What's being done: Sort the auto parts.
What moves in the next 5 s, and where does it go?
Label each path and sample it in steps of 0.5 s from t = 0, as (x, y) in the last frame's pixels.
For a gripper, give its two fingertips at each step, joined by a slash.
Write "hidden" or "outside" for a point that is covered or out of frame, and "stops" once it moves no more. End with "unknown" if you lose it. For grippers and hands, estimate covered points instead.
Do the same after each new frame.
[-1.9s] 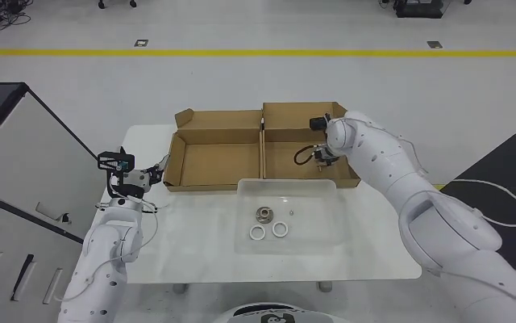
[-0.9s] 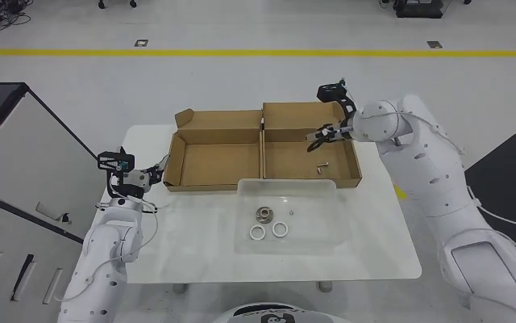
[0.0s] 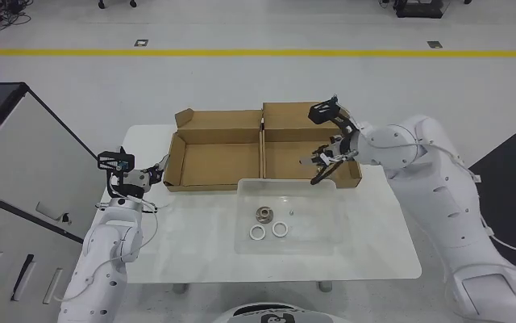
robot's right gripper: (299, 164)/(338, 147) (291, 204)/(314, 166) (289, 211)/(309, 172) (289, 235)/(294, 189) (292, 235)/(296, 190) (292, 234)/(295, 196) (292, 226)/(293, 203) (291, 220)/(293, 201) (291, 217)/(293, 201) (292, 210)/(292, 209) (290, 206)/(290, 205)

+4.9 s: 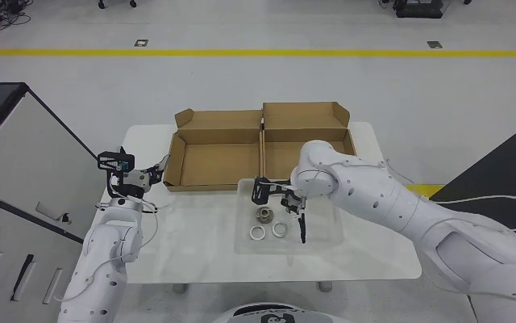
small silver bolt: hidden hidden hidden (284, 179) (291, 158) (327, 132) (331, 133) (363, 113) (377, 101) (321, 120) (378, 116)
robot's right gripper: (290, 207)/(290, 206) (294, 203)/(294, 203) (295, 203)/(295, 203) (286, 177)/(286, 177) (291, 157)/(291, 157) (323, 130)/(322, 130) (326, 132)/(325, 132) (373, 108)/(372, 108) (363, 103)/(362, 103) (315, 120)/(314, 120) (365, 119)/(364, 119)

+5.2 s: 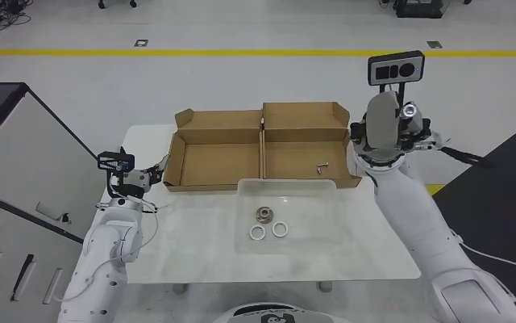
small silver bolt: (410, 111) (361, 120) (378, 123) (394, 121) (372, 107) (347, 102) (329, 116) (311, 130) hidden hidden (327, 157)
robot's right gripper: (393, 114)/(392, 114) (352, 120)/(351, 120) (363, 126)/(361, 126) (382, 123)/(381, 123) (363, 113)/(362, 113) (342, 97)/(342, 97) (317, 101)/(317, 101) (306, 126)/(307, 126) (312, 144)/(313, 144) (328, 150)/(328, 150) (330, 155)/(330, 154)

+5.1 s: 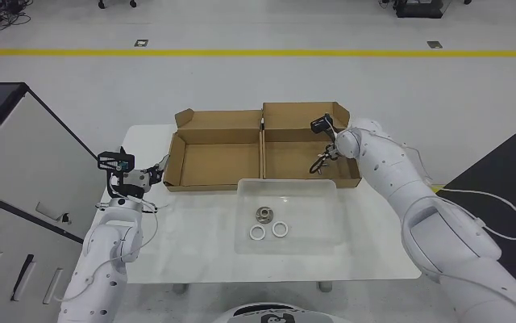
robot's left gripper: (119, 150)/(170, 157) (119, 150)/(170, 157) (119, 150)/(170, 157) (119, 150)/(170, 157) (119, 150)/(170, 157) (119, 150)/(170, 157) (122, 146)/(174, 155) (183, 135)/(227, 166) (229, 155)/(257, 199) (264, 170)/(282, 220) (264, 169)/(282, 219)
robot's right gripper: (330, 155)/(330, 155) (322, 156)/(337, 149) (304, 135)/(336, 124) (313, 129)/(346, 121) (367, 143)/(373, 141) (404, 144)/(385, 146) stops

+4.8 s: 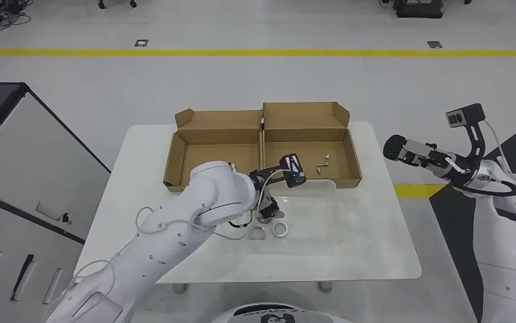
robot's left gripper: (264, 169)/(282, 219) (274, 175)/(285, 226) (282, 178)/(285, 227) (280, 188)/(280, 229) (280, 203)/(279, 229) (283, 210)/(282, 232) (281, 210)/(281, 231) (280, 212)/(280, 232) (280, 215)/(280, 231) (282, 224)/(282, 225) (286, 212)/(286, 213)

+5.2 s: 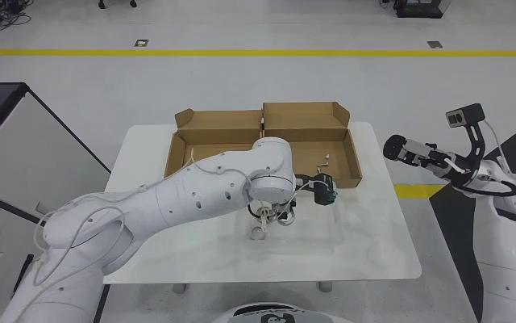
white ring: (285, 216) (283, 217) (298, 199) (289, 192) (273, 187) (243, 164) (209, 137) (231, 137) (207, 136) (225, 133) (206, 131)
robot's left gripper: (285, 209)/(285, 209) (282, 209)/(282, 210) (302, 192)/(302, 193) (299, 181)/(299, 182) (285, 174)/(285, 175) (266, 154)/(264, 155) (201, 114)/(198, 114) (267, 130)/(266, 131) (212, 116)/(210, 117) (264, 128)/(263, 129) (246, 128)/(245, 129)

